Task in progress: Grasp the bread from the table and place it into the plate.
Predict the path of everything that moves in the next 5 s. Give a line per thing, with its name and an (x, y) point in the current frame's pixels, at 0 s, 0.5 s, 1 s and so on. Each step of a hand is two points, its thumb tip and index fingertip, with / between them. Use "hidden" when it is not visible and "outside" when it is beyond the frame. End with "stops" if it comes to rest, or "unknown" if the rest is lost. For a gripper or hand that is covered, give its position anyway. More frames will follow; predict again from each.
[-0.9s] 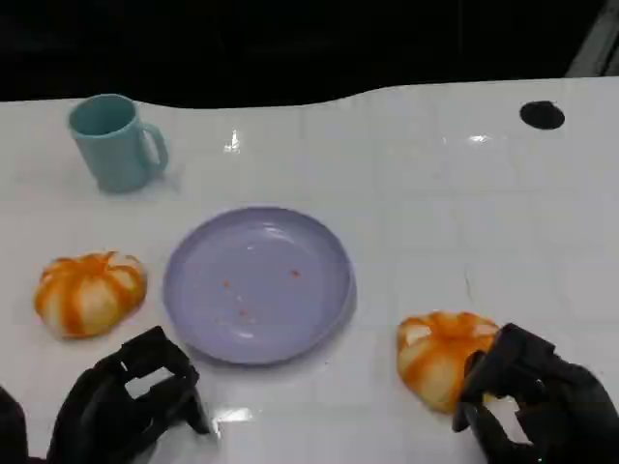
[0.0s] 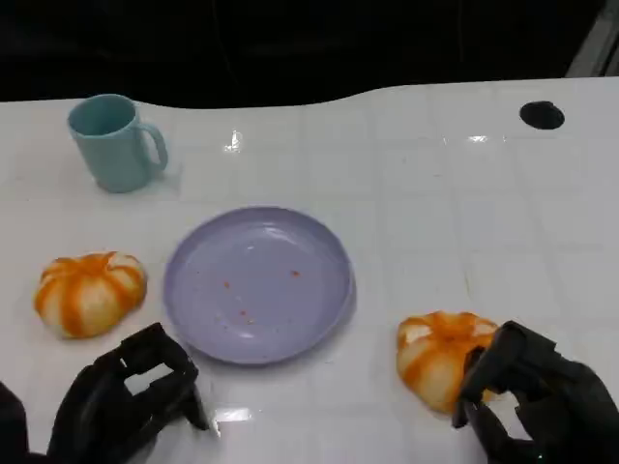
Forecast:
orange striped bread roll: (453, 362) (453, 362) (453, 362) (453, 362) (453, 362) (451, 359) (445, 350) (431, 336) (384, 297) (331, 259) (288, 249)
right robot hand: (466, 402)/(457, 425) (462, 394)/(445, 378) (467, 406)/(420, 301) (469, 409)/(407, 310) (471, 409)/(405, 317) (470, 404)/(412, 326) (451, 388)/(416, 333) (435, 374)/(410, 323) (394, 342)/(372, 286) (348, 307)/(323, 249) (313, 291)/(282, 231)

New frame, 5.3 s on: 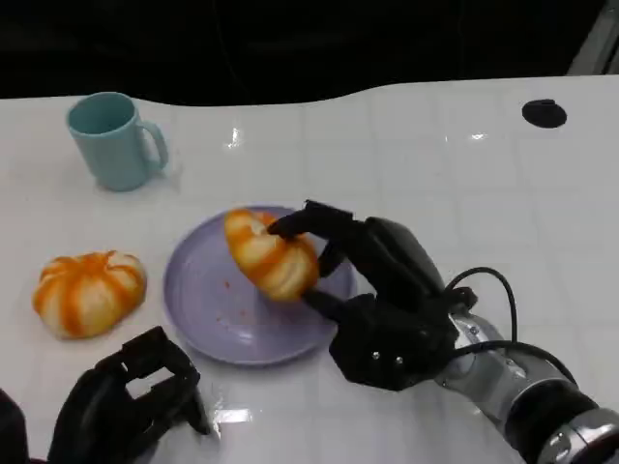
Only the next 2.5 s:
orange striped bread roll: (271, 255) (257, 270) (244, 285) (230, 300) stops
right robot hand: (302, 295)/(268, 229) (326, 309)/(292, 239) (351, 323)/(316, 248) (375, 336)/(340, 258) (416, 363)/(387, 332) (456, 390)/(434, 406)

